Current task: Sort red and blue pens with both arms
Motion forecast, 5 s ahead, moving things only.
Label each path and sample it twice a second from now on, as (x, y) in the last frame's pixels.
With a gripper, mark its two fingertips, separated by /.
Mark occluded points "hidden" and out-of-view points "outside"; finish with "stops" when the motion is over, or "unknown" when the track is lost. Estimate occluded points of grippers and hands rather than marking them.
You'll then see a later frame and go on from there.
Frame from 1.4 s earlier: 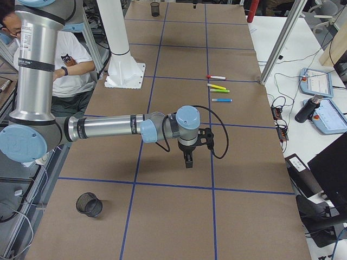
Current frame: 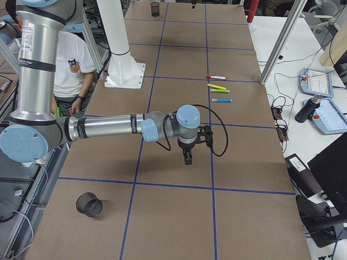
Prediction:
robot's left gripper: (195, 7)/(193, 11) (195, 7)/(194, 11) (195, 9)/(193, 13) (194, 10)/(192, 12) (202, 19)/(199, 22) (204, 39)/(202, 44) (208, 59)/(206, 65) (210, 67)/(208, 73) (211, 72)/(209, 78) (210, 75)/(209, 80) (211, 76)/(210, 77)
robot's right gripper: (185, 144)/(187, 161) (184, 142)/(186, 159) (183, 141)/(185, 158) (183, 139)/(185, 156) (182, 138)/(185, 155) (183, 137)/(186, 154) (184, 137)/(187, 153) (183, 137)/(186, 154) stops

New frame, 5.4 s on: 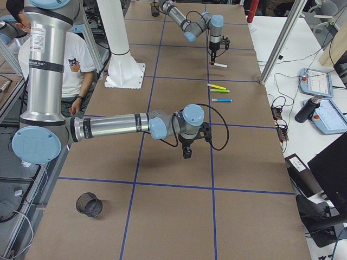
white pen with red cap: (218, 64) (213, 44) (208, 24) (205, 9) hidden hidden hidden hidden hidden (154, 3) (154, 5)
robot's left gripper: (211, 64)/(211, 65) (212, 41)/(212, 42) (208, 22)/(208, 23) (198, 9)/(198, 10) outside outside outside outside outside outside outside
robot's right gripper: (182, 139)/(185, 155) (181, 139)/(185, 155) (181, 138)/(184, 154) (185, 133)/(188, 149) (191, 117)/(193, 132) (193, 109)/(193, 123) (195, 99)/(195, 111) (197, 93)/(197, 105) (199, 90)/(199, 101) (200, 89)/(200, 100) (201, 89)/(201, 100)

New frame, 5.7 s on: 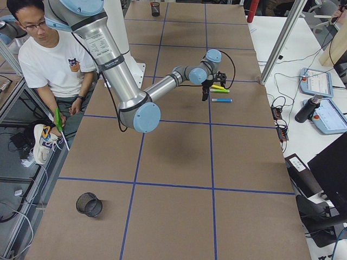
blue pen: (222, 100) (222, 100) (222, 100) (222, 100) (222, 100) (222, 100) (222, 100) (224, 101) (227, 102) (223, 119) (213, 149)
robot's left gripper: outside outside outside outside outside outside outside outside outside outside outside/(199, 1)
robot's right gripper: (203, 90)/(203, 100) (206, 94)/(206, 104) (208, 95)/(208, 105) (213, 94)/(213, 103) (214, 95)/(214, 104) (214, 97)/(214, 104) (214, 99)/(214, 102) (215, 98)/(215, 99) (218, 96)/(218, 98) (219, 111)/(219, 113) (214, 144)/(213, 147)

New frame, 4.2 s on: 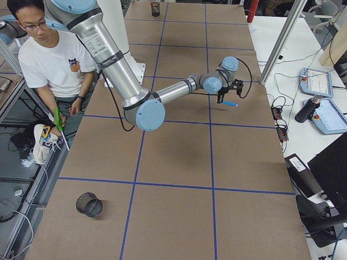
blue pen: (228, 103) (218, 132) (209, 162) (200, 191) (170, 194) (140, 197) (110, 200) (94, 199) (80, 197) (82, 199) (85, 201)
robot's left gripper: outside outside/(199, 0) (199, 0)/(199, 2) (199, 1)/(199, 3) (198, 2)/(199, 4) (199, 5)/(199, 7) (200, 7)/(200, 9) (201, 6)/(201, 9) stops
robot's right gripper: (219, 100)/(218, 102) (219, 123)/(218, 126) (208, 157)/(208, 160) (186, 190)/(186, 194) (157, 220)/(157, 224) (129, 219)/(129, 223) (102, 196)/(101, 200) (79, 189)/(77, 193) (73, 189)/(71, 193) (71, 191)/(68, 195) (75, 189)/(69, 199)

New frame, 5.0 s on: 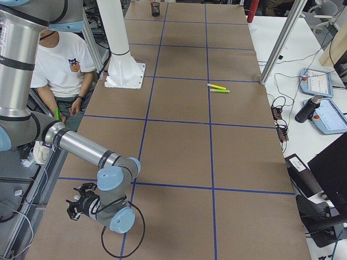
robot's left gripper: (202, 4)/(202, 6) (202, 4)/(202, 6) (201, 4)/(201, 7) (199, 4)/(199, 7) (199, 3)/(198, 6) outside/(198, 4) outside/(197, 3) outside/(196, 3) stops
robot's right gripper: (76, 189)/(69, 200) (112, 183)/(103, 204) (156, 177)/(154, 198) (186, 175)/(188, 196) (196, 155)/(198, 174) (196, 144)/(199, 162) (196, 137)/(199, 154) (196, 136)/(198, 153) stops

